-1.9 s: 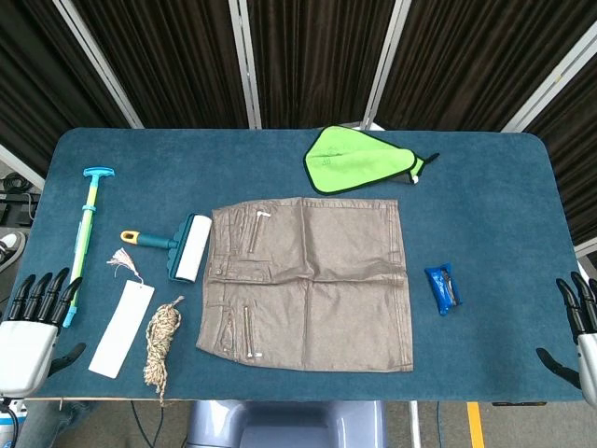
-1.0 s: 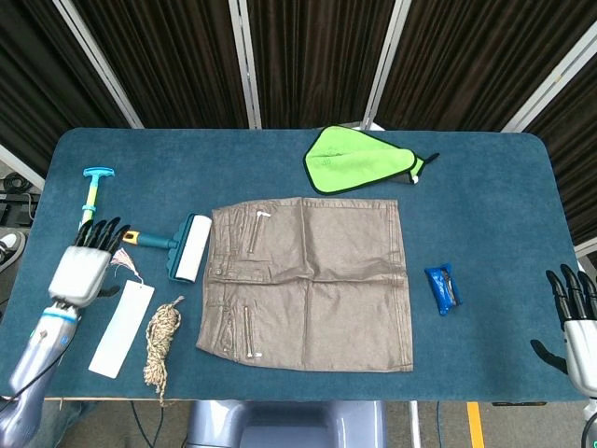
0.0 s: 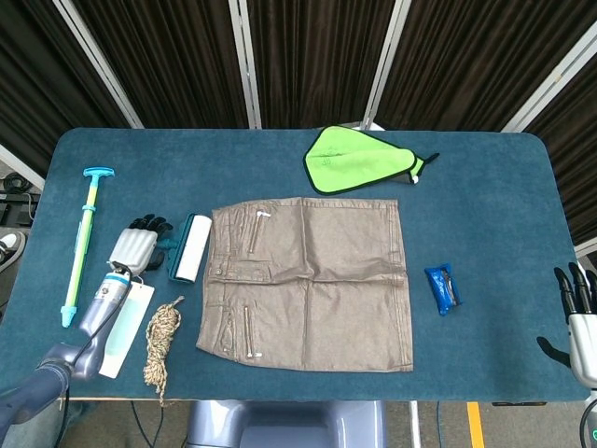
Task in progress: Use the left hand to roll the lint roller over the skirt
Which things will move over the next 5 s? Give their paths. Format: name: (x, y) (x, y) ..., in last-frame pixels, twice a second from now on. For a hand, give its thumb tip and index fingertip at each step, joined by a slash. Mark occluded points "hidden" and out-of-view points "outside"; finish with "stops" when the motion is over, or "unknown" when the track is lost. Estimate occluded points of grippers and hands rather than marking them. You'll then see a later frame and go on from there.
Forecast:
teal lint roller with white roll: (177, 246) (177, 246) (178, 245) (195, 241) (243, 253) (283, 275) (269, 276) (225, 257) (234, 257) (267, 276) (297, 295)
left hand: (163, 254)/(172, 227) (164, 252)/(171, 231) (167, 249)/(172, 232) (184, 247)/(190, 229) (234, 256)/(243, 239) (283, 273)/(289, 259) (271, 273)/(275, 260) (227, 255)/(231, 242) (235, 256)/(239, 242) (270, 275)/(275, 261) (299, 292)/(304, 280)
right hand: (537, 338)/(556, 268) (539, 337)/(558, 267) (540, 336)/(559, 267) (542, 336)/(562, 266) (548, 334)/(573, 264) (552, 331)/(578, 261) (549, 332)/(574, 261) (546, 332)/(570, 262) (547, 331)/(573, 260) (552, 330)/(580, 259) (555, 330)/(585, 259)

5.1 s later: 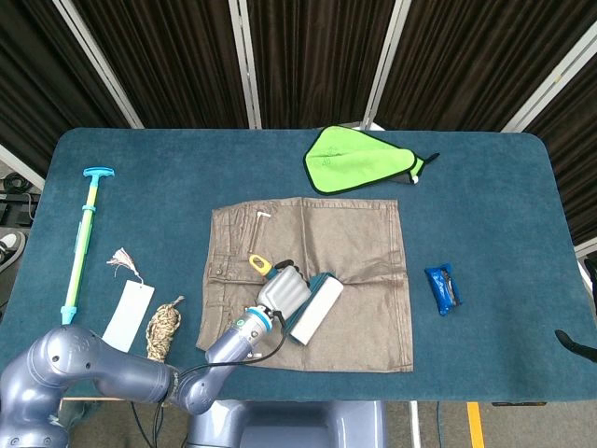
teal lint roller with white roll: (302, 299) (299, 296) (246, 268) (262, 275) (290, 292) (300, 299) (266, 281) (220, 264) (193, 255) (173, 248) (165, 252)
left hand: (304, 296)/(309, 284) (301, 293)/(306, 281) (251, 268)/(254, 255) (266, 275)/(269, 261) (292, 290)/(295, 276) (302, 296)/(305, 283) (269, 281)/(271, 267) (222, 265)/(225, 250) (193, 257)/(196, 242) (171, 251)/(173, 236) (157, 253)/(161, 227)

